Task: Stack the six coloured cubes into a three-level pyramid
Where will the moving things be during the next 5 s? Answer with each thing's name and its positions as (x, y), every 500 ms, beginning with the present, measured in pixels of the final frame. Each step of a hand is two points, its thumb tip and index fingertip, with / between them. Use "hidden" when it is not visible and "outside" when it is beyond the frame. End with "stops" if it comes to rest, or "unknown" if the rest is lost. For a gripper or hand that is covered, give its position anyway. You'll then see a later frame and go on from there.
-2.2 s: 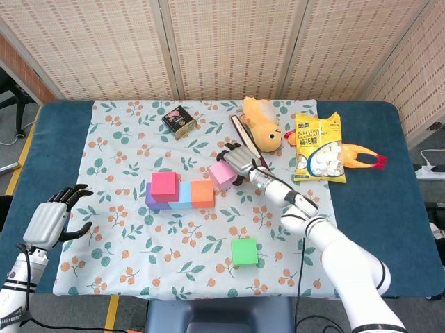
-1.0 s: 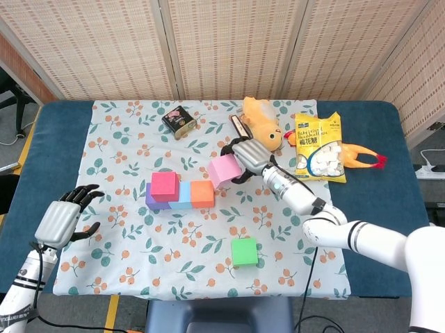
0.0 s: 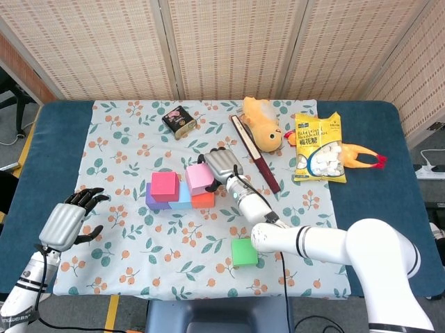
pink cube: (200, 179) (193, 183) (190, 184) (189, 185) (189, 185) (190, 184) (191, 185) (189, 185) stops
right robot hand: (207, 189)/(199, 163) (201, 193)/(193, 166) (200, 194)/(185, 161) (200, 194)/(180, 161) (201, 194)/(184, 167) (202, 194)/(188, 168) (201, 196)/(189, 169) (199, 196)/(188, 169) stops

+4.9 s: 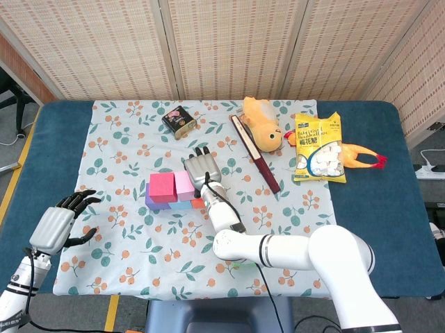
left robot hand: (95, 229)/(100, 200) (95, 230)/(99, 200) (94, 230)/(99, 200) (94, 229)/(99, 201) (96, 227)/(101, 199) (100, 223)/(106, 202) (111, 221)/(117, 204) (122, 221)/(129, 194) (124, 222)/(132, 191) (129, 221)/(136, 191) (135, 221)/(144, 191)
right robot hand: (196, 196)/(186, 169) (195, 196)/(184, 164) (195, 196)/(184, 164) (195, 197)/(183, 160) (196, 198)/(182, 157) (204, 193)/(193, 151) (217, 182)/(212, 158) (225, 174)/(213, 170) (219, 180)/(209, 179) (213, 180)/(204, 179) (211, 181)/(201, 179)

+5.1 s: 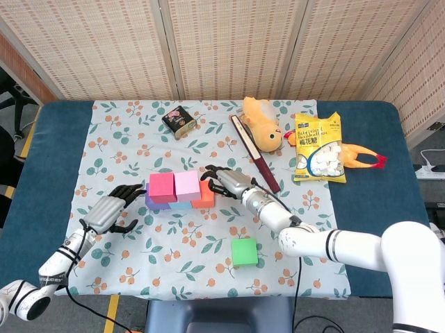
left robot hand: (136, 221)/(146, 191) (139, 221)/(148, 192) (142, 221)/(150, 193) (143, 219)/(150, 191) (143, 219)/(151, 191) (142, 219)/(150, 191) (137, 217)/(147, 189) (118, 207)/(124, 177) (91, 201)/(94, 171) (86, 206)/(89, 176) (86, 207)/(89, 177)
right robot hand: (211, 181)/(201, 179) (208, 182)/(199, 180) (208, 182)/(199, 180) (208, 182)/(199, 180) (209, 182)/(200, 180) (210, 181)/(201, 179) (216, 178)/(206, 174) (233, 181)/(220, 172) (247, 216)/(234, 190) (251, 258)/(236, 217) (254, 266)/(236, 229)

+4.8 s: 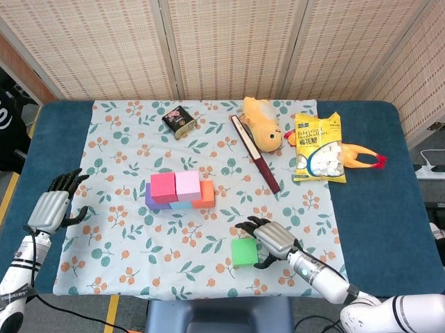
green cube: (244, 252) (244, 252) (244, 251) (244, 231) (225, 203) (197, 181) (179, 179) (172, 177) stops
left robot hand: (86, 207)/(89, 176) (86, 208)/(89, 177) (85, 208)/(88, 177) (87, 209)/(90, 178) (90, 213)/(95, 182) (92, 215)/(96, 185) stops
right robot hand: (254, 266)/(236, 225) (253, 268)/(236, 233) (252, 266)/(237, 236) (251, 247)/(237, 216) (235, 217)/(218, 185) (207, 194)/(188, 163) (189, 190)/(171, 162) (180, 187)/(164, 160) (180, 188)/(164, 160) (181, 188)/(165, 161) (180, 188)/(162, 154)

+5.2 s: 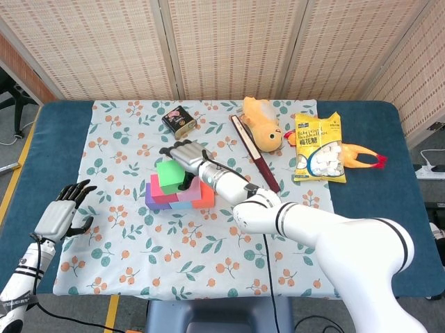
right robot hand: (180, 188)/(160, 151) (179, 187)/(164, 158) (179, 187)/(167, 158) (180, 188)/(168, 159) (179, 189)/(168, 160) (179, 188)/(165, 150) (181, 189)/(165, 147) (182, 187)/(169, 158) stops

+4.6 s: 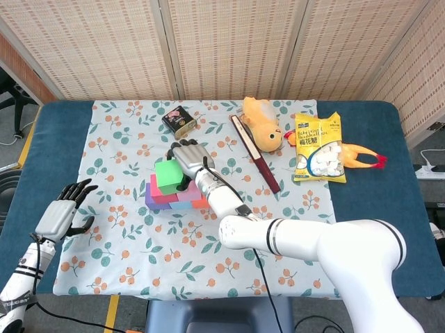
right robot hand: (178, 189)/(168, 159) (178, 189)/(169, 160) (178, 189)/(169, 159) (178, 189)/(169, 159) (180, 188)/(168, 148) (181, 188)/(167, 149) (181, 190)/(165, 156) (180, 190)/(165, 159) (180, 189)/(169, 158) stops

